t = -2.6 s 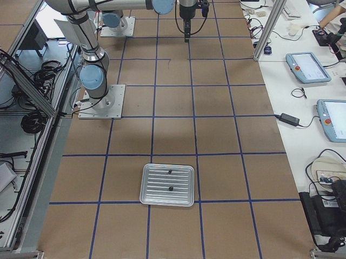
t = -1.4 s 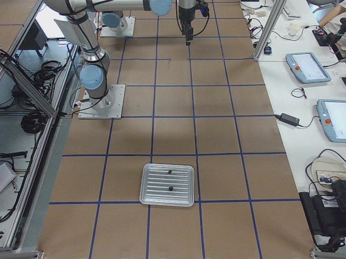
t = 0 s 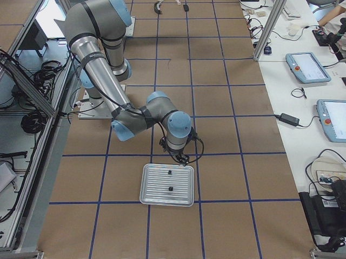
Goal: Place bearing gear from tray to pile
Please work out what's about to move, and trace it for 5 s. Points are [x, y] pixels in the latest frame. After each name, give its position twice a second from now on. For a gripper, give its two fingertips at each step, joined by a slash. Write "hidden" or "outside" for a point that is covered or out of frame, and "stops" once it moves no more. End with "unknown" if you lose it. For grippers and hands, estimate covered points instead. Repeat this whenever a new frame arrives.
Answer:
small black bearing gear: [170, 172] hidden hidden hidden hidden hidden [175, 119] [178, 93] [184, 54] [185, 48] [185, 52]
robot's right gripper: [167, 149]/[180, 162] [163, 169]/[178, 178] [160, 168]/[174, 175] [162, 170]/[173, 175] [165, 172]/[170, 174] [167, 169]/[169, 170] [172, 134]/[174, 136] [176, 81]/[178, 82] [182, 49]/[184, 51] [187, 39]/[188, 40] [187, 39]/[188, 41]

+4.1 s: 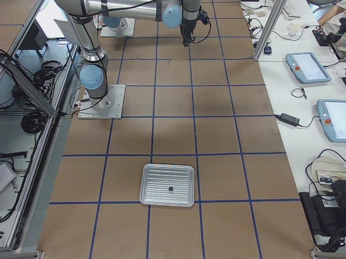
small black bearing gear: [185, 45] [185, 49] [185, 53] [184, 53] hidden hidden hidden hidden hidden [184, 53] [184, 53]
robot's left gripper: outside outside outside outside [184, 10]/[185, 17] [189, 30]/[189, 37] [189, 43]/[187, 51] [187, 46]/[186, 54] [187, 48]/[185, 54] [186, 49]/[185, 55] [185, 51]/[185, 54]
robot's right gripper: [184, 45]/[185, 47] [188, 39]/[188, 40] [187, 38]/[189, 42] [190, 31]/[194, 41] [197, 35]/[203, 46] [192, 64]/[200, 76] [182, 112]/[189, 128] [175, 162]/[182, 180] [171, 176]/[177, 193] [166, 180]/[172, 196] [166, 184]/[170, 198]

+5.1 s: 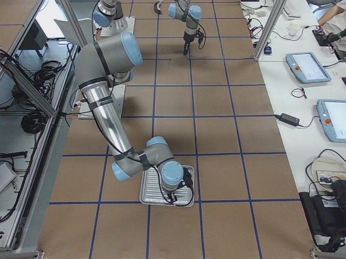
small black bearing gear: [184, 53] [189, 41] [191, 21] hidden hidden hidden hidden hidden hidden hidden hidden
small black bearing gear: hidden hidden hidden hidden [179, 179] [181, 150] [184, 103] [187, 62] [187, 54] [187, 46] [187, 44]
robot's left gripper: [185, 51]/[185, 54] [189, 45]/[188, 47] [194, 17]/[194, 19] outside/[186, 0] outside [173, 2]/[172, 3] [174, 3]/[174, 4] [175, 4]/[175, 5] outside/[182, 1] outside/[187, 1] outside/[190, 4]
robot's right gripper: [166, 185]/[170, 197] [167, 184]/[171, 196] [167, 185]/[171, 195] [168, 188]/[170, 192] [171, 183]/[172, 187] [177, 143]/[179, 147] [181, 95]/[183, 98] [186, 58]/[187, 61] [187, 36]/[187, 39] [188, 34]/[188, 36] [186, 41]/[186, 43]

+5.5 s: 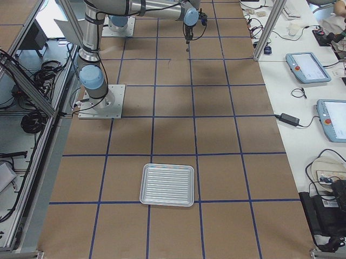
robot's left gripper: [190, 1]/[190, 6] [192, 4]/[192, 10] [193, 16]/[193, 22] [188, 33]/[186, 40] [184, 43]/[182, 50] [185, 47]/[183, 54] [184, 49]/[183, 54] [183, 51]/[183, 53] [186, 48]/[185, 50] [194, 30]/[194, 32] [193, 10]/[192, 12]
robot's right gripper: [187, 40]/[187, 43] [191, 31]/[193, 40] [194, 29]/[197, 39] [189, 33]/[190, 43] [188, 34]/[189, 44] [191, 32]/[192, 43] [191, 33]/[192, 43] [191, 33]/[192, 44] [191, 33]/[192, 43] [191, 33]/[192, 43] [189, 34]/[189, 44]

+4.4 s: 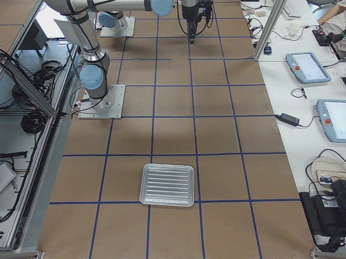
robot's left gripper: [193, 35]/[192, 37] [194, 14]/[194, 16] [183, 1]/[183, 2] [177, 2]/[177, 3] [177, 3]/[177, 4] [177, 1]/[176, 4] outside/[176, 2] outside/[176, 2] outside/[176, 3] outside/[177, 2] outside

